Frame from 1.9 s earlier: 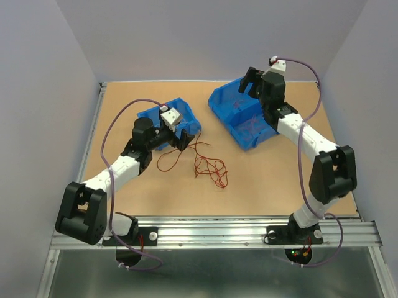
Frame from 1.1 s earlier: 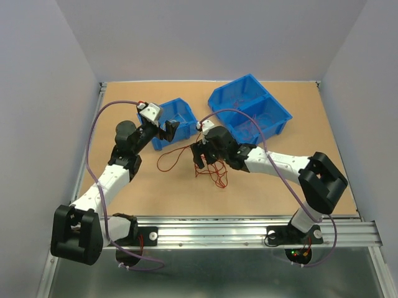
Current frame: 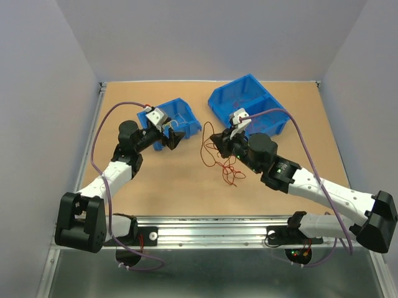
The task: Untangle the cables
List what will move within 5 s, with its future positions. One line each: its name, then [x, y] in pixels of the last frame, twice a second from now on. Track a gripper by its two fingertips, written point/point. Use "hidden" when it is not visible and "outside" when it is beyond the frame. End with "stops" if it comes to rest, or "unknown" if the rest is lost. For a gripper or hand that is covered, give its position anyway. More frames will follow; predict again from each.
long red cable: [215, 152] [221, 138] [208, 83] [218, 91] [225, 78] [239, 85] [248, 88] [247, 91] [234, 94] [225, 96] [234, 93]
coiled red cable: [228, 166] [228, 163] [207, 161] stops
robot's right gripper: [211, 135]/[211, 135] [218, 118]/[218, 118] [224, 61]/[224, 61] [212, 59]/[212, 59] [232, 41]/[232, 41] [254, 49]/[254, 49] [262, 58]/[262, 58] [245, 79]/[245, 79] [231, 83]/[231, 83] [236, 97]/[236, 97] [246, 84]/[246, 84]

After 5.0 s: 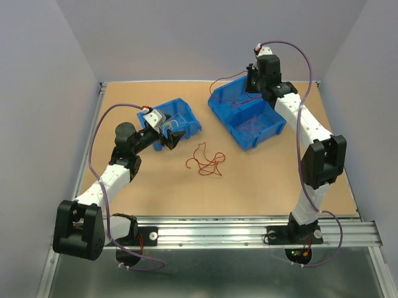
long red cable: [234, 92] [235, 97] [243, 99] [237, 98] [231, 96] [227, 94] [227, 95] [231, 101] [234, 105] [237, 106] [239, 107]
blue two-compartment bin: [249, 112] [249, 112] [249, 112] [250, 112] [250, 112] [250, 112] [251, 113] [254, 120] [256, 125] [256, 125] [260, 121]
robot's left gripper: [171, 116]/[185, 131] [171, 116]/[186, 131] [173, 117]/[187, 133] [175, 122]/[189, 136] stops
robot's right gripper: [246, 84]/[246, 84] [251, 100]/[251, 100] [260, 107]/[260, 107] [252, 92]/[252, 92] [244, 100]/[244, 100] [241, 101]/[241, 101] [234, 100]/[234, 100] [243, 116]/[243, 116] [247, 107]/[253, 108] [243, 93]/[254, 95] [237, 89]/[247, 89]

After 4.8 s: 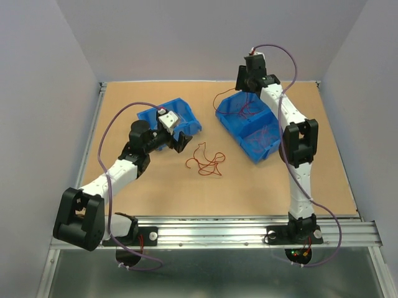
long red cable: [238, 106] [242, 108] [245, 109] [249, 108] [253, 108] [255, 108] [257, 106] [252, 108] hidden hidden [251, 109]
blue two-compartment bin: [256, 125] [266, 114] [271, 108] stops
robot's right gripper: [239, 87]/[250, 88] [240, 88]/[243, 88] [243, 91]/[243, 91] [253, 93]/[253, 93] [272, 96]/[272, 96] [278, 98]/[278, 98] [285, 98]/[285, 98] [272, 100]/[272, 100] [252, 103]/[252, 103] [251, 109]/[251, 109] [257, 100]/[265, 103]

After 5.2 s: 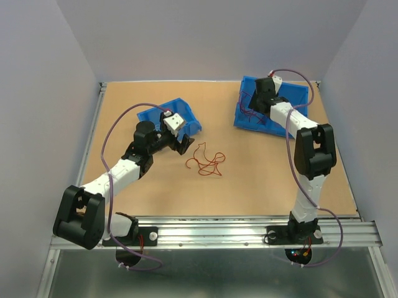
robot's left gripper: [180, 124]/[194, 139] [180, 124]/[194, 139] [180, 124]/[194, 139] [181, 124]/[195, 139] [181, 125]/[195, 140] [181, 125]/[195, 140] [181, 124]/[195, 139] [182, 124]/[195, 140] [183, 125]/[196, 140] [195, 131]/[206, 147] [199, 142]/[208, 159]
robot's right gripper: [254, 105]/[263, 108] [244, 95]/[259, 99] [235, 103]/[248, 105] [242, 104]/[243, 105] [240, 101]/[246, 102] [243, 99]/[244, 99] [244, 97]/[254, 99] [241, 96]/[249, 98] [245, 99]/[245, 99] [256, 103]/[256, 103] [251, 103]/[266, 108]

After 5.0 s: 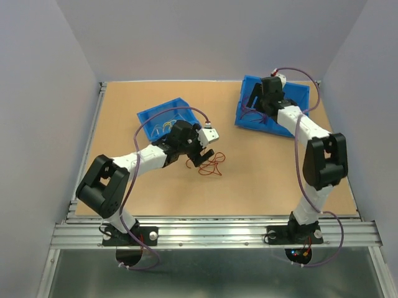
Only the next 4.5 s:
coiled red cable: [207, 161] [207, 163] [211, 174] [219, 163] [240, 114] [244, 85] [251, 97] [255, 107] stops
robot's left gripper: [199, 142]/[208, 159] [207, 155]/[211, 172] [214, 165]/[217, 183] [224, 167]/[224, 167] [247, 97]/[247, 97] [252, 85]/[252, 85] [266, 87]/[266, 87] [246, 92]/[260, 101] [205, 81]/[225, 95] [163, 130]/[183, 144]
robot's right gripper: [251, 103]/[267, 108] [250, 119]/[266, 123] [250, 121]/[265, 125] [255, 118]/[270, 123] [286, 115]/[300, 124] [290, 115]/[304, 124] [289, 115]/[304, 124] [289, 115]/[303, 124] [286, 116]/[305, 125] [285, 127]/[303, 134]

